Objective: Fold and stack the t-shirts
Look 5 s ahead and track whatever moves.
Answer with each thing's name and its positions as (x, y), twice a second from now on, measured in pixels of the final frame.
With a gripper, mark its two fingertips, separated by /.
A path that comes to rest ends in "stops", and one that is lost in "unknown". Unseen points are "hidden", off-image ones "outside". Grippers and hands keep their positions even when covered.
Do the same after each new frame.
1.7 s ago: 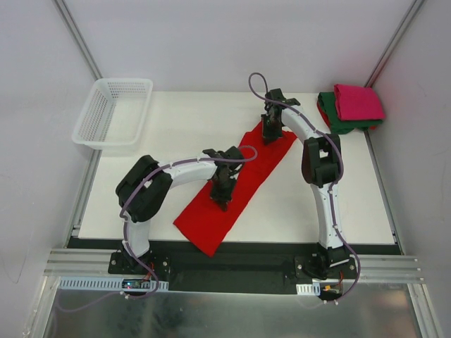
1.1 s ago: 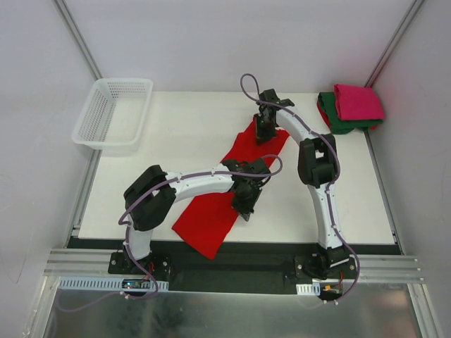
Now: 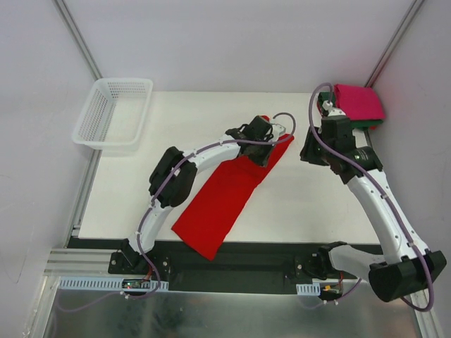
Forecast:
red t-shirt: (231, 188) (231, 188) (231, 188) (228, 183) (216, 173) (211, 168) stops
robot's left gripper: (267, 165)/(267, 165) (259, 141)/(259, 141) (259, 151)/(259, 151) (242, 140)/(242, 140) (216, 129)/(216, 129) (208, 122)/(208, 122) (207, 108)/(210, 108) (187, 199)/(194, 197) (183, 217)/(191, 214) (184, 220)/(191, 217) (187, 222)/(190, 221)
robot's right gripper: (302, 153)/(311, 155) (306, 166)/(315, 168) (306, 168)/(315, 170) (306, 170)/(315, 172) (306, 170)/(315, 172) (305, 175)/(314, 177) (283, 189)/(295, 190) (251, 218)/(264, 220) (230, 233)/(243, 233) (220, 229)/(233, 230) (221, 229)/(233, 229)

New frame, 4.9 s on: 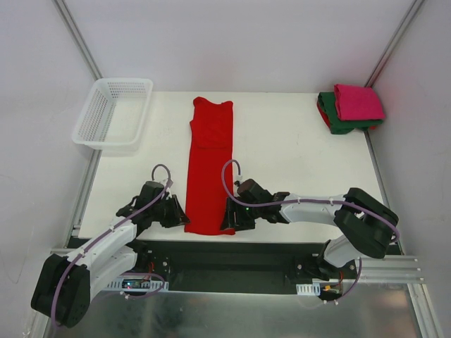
red t-shirt: (211, 168) (211, 168) (211, 168) (211, 163) (211, 155) (212, 148) (213, 142) stops
robot's left gripper: (187, 221)/(190, 221) (188, 226)/(194, 224) (189, 227)/(189, 227) (190, 219)/(190, 219) (193, 195)/(193, 195) (195, 166)/(195, 166) (195, 151)/(195, 151) (192, 142)/(192, 142) (176, 140)/(196, 134) (180, 144)/(191, 141) (211, 153)/(211, 153)
robot's right gripper: (221, 229)/(233, 229) (220, 228)/(231, 229) (225, 229)/(227, 229) (228, 227)/(228, 227) (228, 206)/(228, 206) (237, 170)/(237, 170) (234, 153)/(234, 153) (230, 142)/(230, 142) (233, 140)/(241, 141) (245, 148)/(251, 148) (254, 165)/(261, 166)

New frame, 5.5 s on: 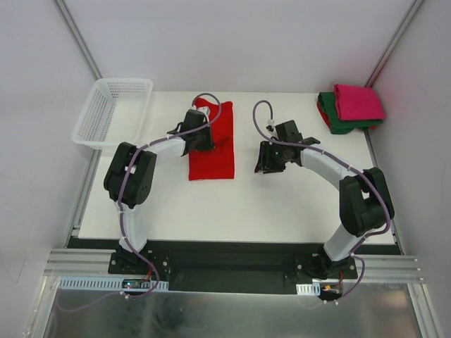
red t-shirt: (211, 140) (211, 140) (211, 140) (211, 140) (211, 140) (212, 141) (213, 150) (214, 172) (215, 176) (217, 163) (216, 158)
robot's left gripper: (215, 146)/(215, 146) (207, 124)/(207, 124) (188, 151)/(192, 150) (184, 174)/(193, 171) (191, 171)/(197, 170) (192, 171)/(196, 170) (193, 177)/(194, 177) (195, 205)/(195, 205) (194, 207)/(194, 207) (198, 175)/(198, 175) (197, 156)/(197, 156)
robot's right gripper: (256, 171)/(263, 171) (258, 174)/(265, 174) (247, 177)/(258, 177) (235, 176)/(245, 178) (231, 171)/(241, 173) (228, 176)/(231, 176) (230, 183)/(230, 183) (236, 210)/(236, 210) (236, 212)/(236, 212) (242, 181)/(242, 181) (240, 157)/(240, 157)

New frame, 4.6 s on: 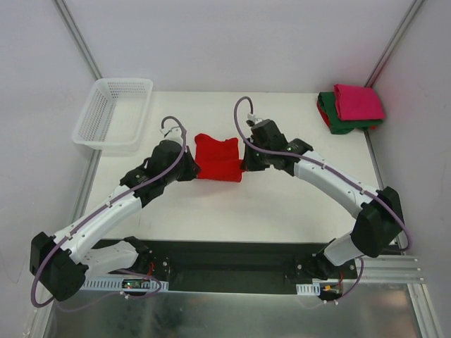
robot's left gripper: (199, 167)/(199, 167) (193, 154)/(193, 154) (196, 144)/(196, 144) (197, 137)/(197, 137) (174, 136)/(194, 130) (177, 128)/(197, 124) (209, 142)/(209, 142) (218, 137)/(218, 137) (212, 140)/(212, 140) (205, 129)/(205, 129) (203, 131)/(203, 131)
robot's right gripper: (243, 167)/(243, 167) (238, 158)/(238, 158) (239, 148)/(239, 148) (239, 141)/(239, 141) (246, 132)/(257, 134) (246, 142)/(256, 144) (235, 141)/(235, 141) (223, 144)/(223, 144) (222, 152)/(222, 152) (225, 156)/(225, 156) (230, 153)/(230, 153)

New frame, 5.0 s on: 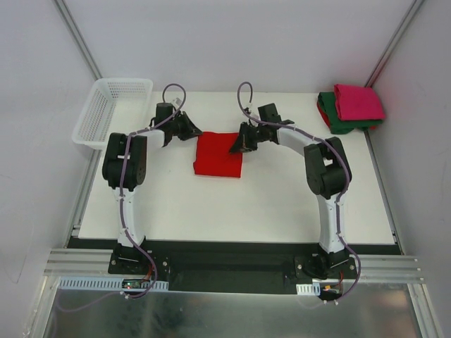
red t-shirt: (219, 154) (219, 154) (219, 154) (220, 154) (220, 154) (221, 154) (220, 154) (220, 155) (221, 155) (226, 158) (231, 160)
robot's left gripper: (203, 131)/(203, 131) (204, 136)/(204, 136) (220, 164)/(220, 164) (216, 176)/(216, 176) (217, 165)/(217, 165) (220, 158)/(220, 158) (212, 164)/(212, 164) (210, 167)/(210, 167) (217, 178)/(217, 178) (216, 184)/(216, 184) (211, 175)/(211, 175)
robot's right gripper: (230, 152)/(230, 152) (226, 143)/(226, 143) (228, 148)/(228, 148) (228, 149)/(228, 149) (231, 148)/(231, 148) (235, 152)/(235, 152) (233, 179)/(233, 179) (235, 170)/(235, 170) (225, 154)/(225, 154) (225, 157)/(225, 157) (235, 168)/(235, 168)

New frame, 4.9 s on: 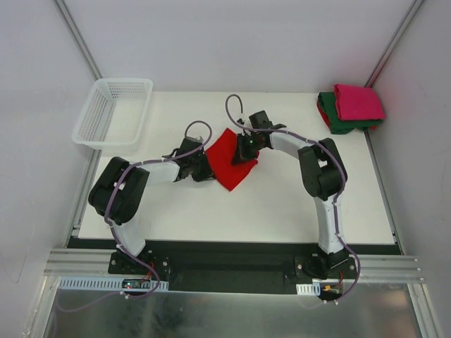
red t-shirt: (230, 159) (233, 164) (236, 168) (237, 170) stops
robot's left gripper: (214, 177)/(214, 177) (205, 172)/(205, 172) (204, 174)/(204, 174) (205, 175)/(205, 175) (213, 170)/(213, 170) (212, 172)/(212, 172) (202, 172)/(204, 171) (188, 168)/(207, 162) (190, 171)/(209, 165) (194, 174)/(212, 168) (196, 173)/(214, 167)
robot's right gripper: (232, 164)/(232, 164) (239, 176)/(239, 176) (248, 155)/(250, 155) (253, 166)/(253, 166) (254, 172)/(254, 172) (257, 166)/(262, 166) (270, 177)/(281, 180) (276, 171)/(280, 179) (274, 170)/(277, 177) (271, 171)/(274, 178) (263, 168)/(267, 175)

